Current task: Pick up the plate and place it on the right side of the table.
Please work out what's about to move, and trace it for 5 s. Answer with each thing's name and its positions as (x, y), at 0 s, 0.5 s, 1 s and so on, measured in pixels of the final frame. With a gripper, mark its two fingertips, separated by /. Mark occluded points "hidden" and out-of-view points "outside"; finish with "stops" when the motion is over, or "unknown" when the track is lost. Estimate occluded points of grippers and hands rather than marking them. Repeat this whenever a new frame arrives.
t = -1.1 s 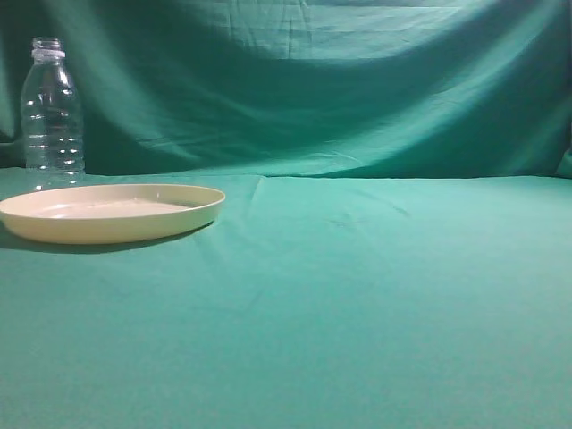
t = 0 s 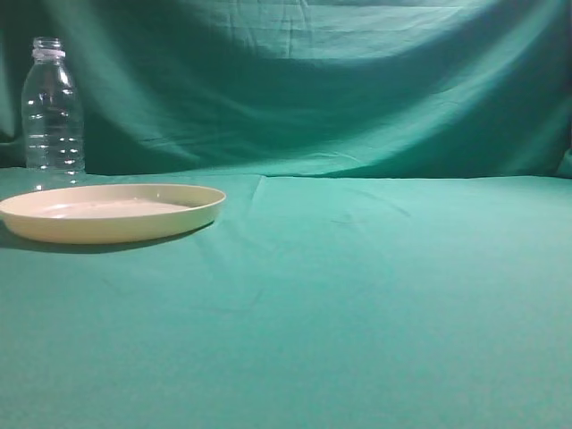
cream round plate: (111, 213) (111, 213) (111, 213) (111, 213) (111, 213) (111, 213) (112, 212) (216, 150) (327, 172) (438, 198) (532, 220)
black robot gripper: outside outside outside (353, 74)/(365, 76) (270, 139)/(305, 138) (183, 206)/(243, 203) (210, 203)/(226, 203) (281, 101)/(289, 99) outside outside outside

